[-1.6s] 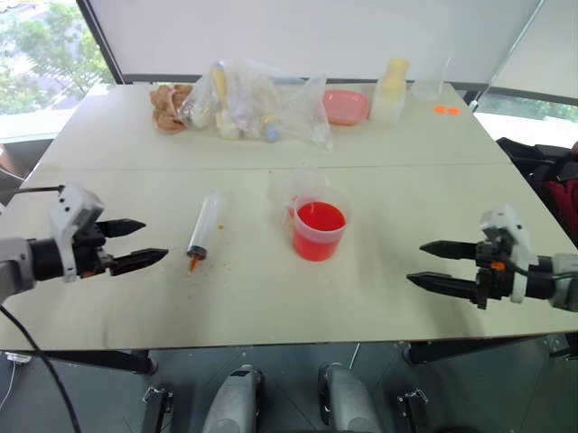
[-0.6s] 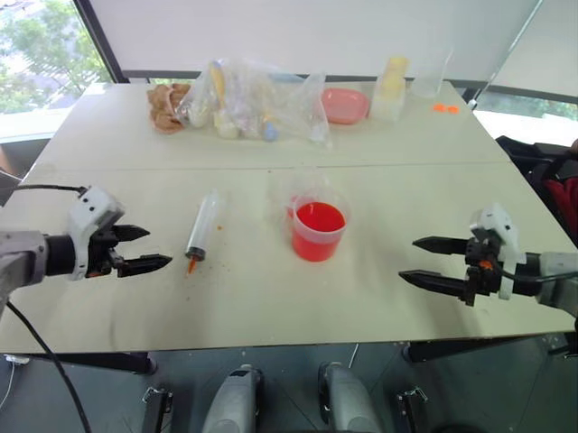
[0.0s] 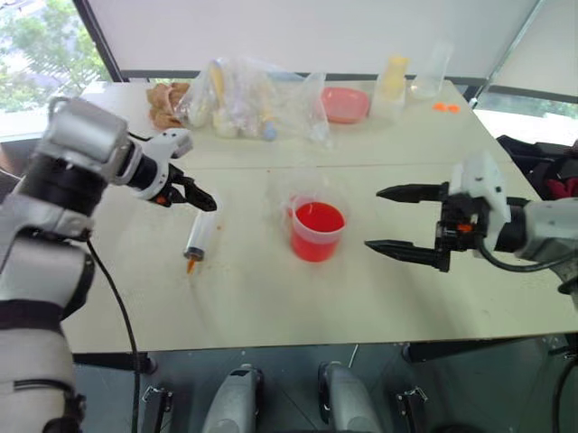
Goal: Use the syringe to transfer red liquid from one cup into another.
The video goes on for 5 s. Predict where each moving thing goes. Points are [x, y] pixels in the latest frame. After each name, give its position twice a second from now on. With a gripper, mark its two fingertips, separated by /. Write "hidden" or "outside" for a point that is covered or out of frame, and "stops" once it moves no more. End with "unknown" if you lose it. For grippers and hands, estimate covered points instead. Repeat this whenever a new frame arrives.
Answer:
clear syringe with orange tip: [203, 229] [207, 227] [211, 225] [273, 111] [338, 111] [347, 158] [345, 174] [347, 179] [346, 173] [348, 169] [348, 160]
left gripper: [217, 209]/[201, 190] [224, 209]/[212, 194] [232, 208]/[223, 199] [296, 86]/[283, 76] [365, 92]/[345, 78] [372, 150]/[352, 132] [369, 170]/[349, 149] [371, 176]/[352, 154] [369, 171]/[349, 150] [368, 170]/[348, 150] [366, 163]/[346, 144]
right gripper: [364, 243]/[376, 194] [361, 239]/[376, 191] [359, 235]/[376, 188] [400, 164]/[432, 128] [425, 116]/[470, 82] [412, 111]/[459, 72] [383, 131]/[421, 90] [372, 135]/[396, 100] [371, 127]/[375, 115] [372, 117]/[380, 100] [383, 119]/[396, 97]

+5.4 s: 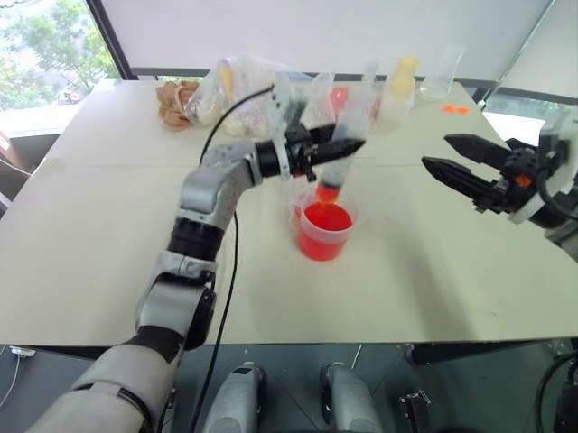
clear syringe with orange tip: [347, 137] [347, 68] [344, 106] [343, 124] [340, 132] [336, 132] [334, 135] [330, 141] [308, 154] [271, 176] [235, 197]
left gripper: [366, 141]/[345, 125] [373, 50]/[344, 33] [362, 107]/[341, 91] [359, 129]/[340, 111] [357, 137]/[338, 119] [353, 135]/[334, 117] [350, 135]/[332, 117] [350, 137]/[332, 119] [327, 146]/[311, 130] [289, 161]/[277, 148] [251, 176]/[242, 167]
right gripper: [422, 159]/[443, 137] [415, 138]/[439, 118] [389, 86]/[418, 57] [369, 71]/[398, 40] [362, 80]/[363, 68] [358, 80]/[359, 68] [353, 86]/[356, 75] [349, 97]/[351, 86] [339, 127]/[342, 112] [324, 174]/[329, 151] [309, 221]/[315, 191]

